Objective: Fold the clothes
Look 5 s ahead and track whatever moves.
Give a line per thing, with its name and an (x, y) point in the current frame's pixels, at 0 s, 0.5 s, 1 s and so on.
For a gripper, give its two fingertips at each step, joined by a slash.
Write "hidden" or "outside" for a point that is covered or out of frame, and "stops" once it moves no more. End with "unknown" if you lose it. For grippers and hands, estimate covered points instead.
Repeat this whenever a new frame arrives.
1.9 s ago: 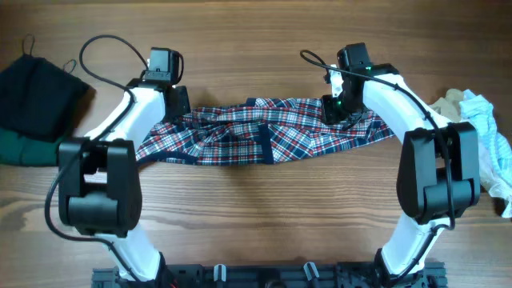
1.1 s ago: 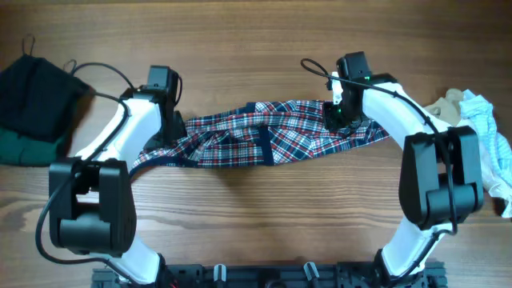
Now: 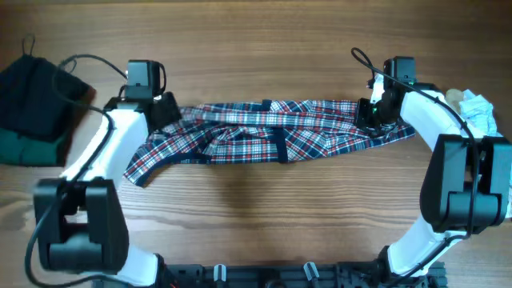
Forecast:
plaid garment with navy trim: (268, 134) (268, 135) (269, 133) (270, 130) (274, 129) stops
robot's left gripper: (163, 111)/(164, 111) (166, 139)/(169, 137) (140, 104)/(173, 89) (164, 146)/(164, 146) (148, 181)/(160, 179) (149, 173)/(172, 169) (162, 190)/(163, 190) (158, 173)/(177, 170) (168, 152)/(168, 152) (152, 135)/(153, 135) (154, 140)/(154, 140)
robot's right gripper: (358, 124)/(365, 126) (358, 124)/(365, 126) (365, 120)/(375, 122) (371, 119)/(380, 121) stops

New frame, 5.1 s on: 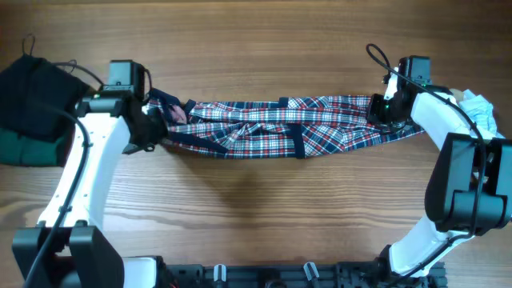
plaid garment with navy trim: (276, 126) (275, 126) (275, 126) (274, 126) (275, 126) (276, 126) (277, 127) (259, 129) (248, 124) (270, 124) (270, 126)
robot's left gripper: (151, 139)/(151, 139) (153, 138)/(153, 138) (143, 132)/(159, 124) (142, 114)/(151, 110) (163, 124)/(163, 124) (135, 118)/(161, 102) (140, 131)/(171, 113) (149, 119)/(149, 118) (136, 91)/(136, 91) (222, 100)/(222, 100) (261, 105)/(293, 116)
robot's right gripper: (368, 117)/(380, 120) (368, 117)/(379, 120) (368, 117)/(380, 120) (368, 117)/(379, 120) (363, 119)/(380, 124) (384, 97)/(414, 103) (384, 107)/(412, 114) (338, 114)/(353, 115) (324, 111)/(340, 111) stops

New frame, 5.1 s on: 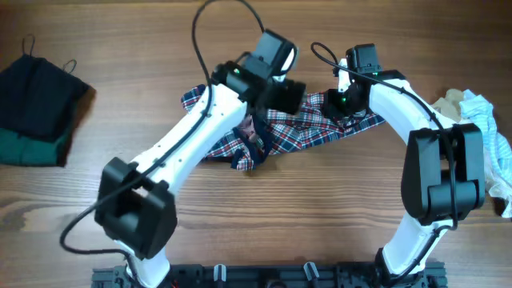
robot's left gripper: (265, 87)/(299, 98) (207, 112)/(213, 112) (258, 104)/(268, 105) (200, 89)/(222, 89) (121, 82)/(154, 62) stops
robot's right gripper: (323, 111)/(341, 111) (323, 112)/(341, 112) (325, 115)/(344, 114) (321, 101)/(350, 96) (243, 172)/(269, 174) (242, 156)/(269, 171) (248, 159)/(262, 168) (246, 137)/(246, 137) (267, 120)/(268, 120) (276, 140)/(294, 129) (258, 87)/(289, 68)

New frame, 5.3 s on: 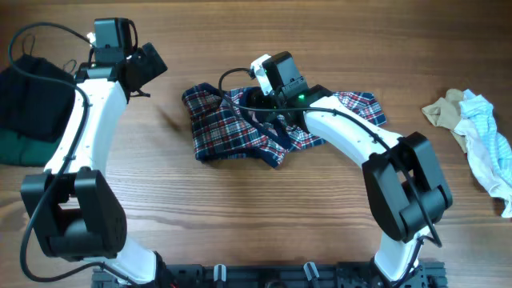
robot's right gripper: (258, 100)/(271, 91) (277, 92)/(300, 82) (248, 126)/(258, 117) (268, 98)/(290, 88) (359, 105)/(390, 101) (346, 103)/(377, 92) (354, 142)/(354, 142) (339, 129)/(340, 129) (352, 120)/(352, 120) (350, 86)/(380, 82) (348, 107)/(375, 104)

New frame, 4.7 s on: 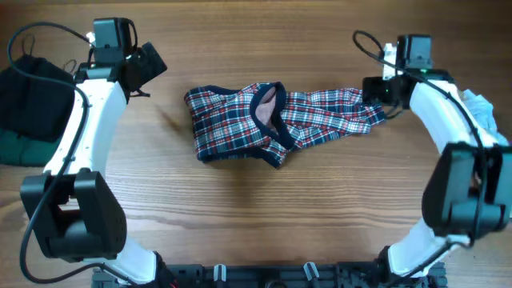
plaid garment with navy trim: (275, 123) (275, 123) (310, 117) (307, 111) (285, 112) (271, 117) (257, 122) (254, 122) (254, 122) (254, 122) (257, 117)
robot's left gripper: (120, 82)/(154, 62) (120, 82)/(154, 62) (120, 82)/(154, 62) (120, 82)/(154, 62) (120, 82)/(154, 62) (120, 82)/(154, 62) (120, 82)/(154, 62) (120, 82)/(154, 62) (179, 56)/(197, 51) (259, 121)/(259, 121) (251, 87)/(253, 88)
robot's right gripper: (365, 94)/(395, 93) (354, 110)/(366, 108) (398, 102)/(400, 102) (383, 70)/(385, 70) (299, 89)/(300, 88) (252, 109)/(253, 109) (226, 136)/(244, 126) (223, 113)/(239, 97) (349, 68)/(349, 68) (347, 79)/(347, 79) (316, 78)/(316, 78)

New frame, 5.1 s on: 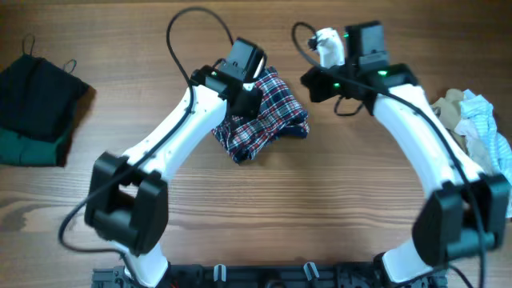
robot's left gripper: (244, 101)/(245, 102) (222, 111)/(224, 112) (222, 110)/(224, 111) (222, 106)/(224, 106) (236, 122)/(239, 122) (234, 133)/(235, 133) (205, 128)/(209, 127) (181, 120)/(217, 112) (204, 118)/(229, 115) (217, 123)/(239, 123) (230, 126)/(232, 126)
robot's right gripper: (302, 81)/(303, 80) (293, 112)/(293, 112) (287, 109)/(287, 109) (296, 99)/(296, 99) (261, 84)/(261, 84) stops

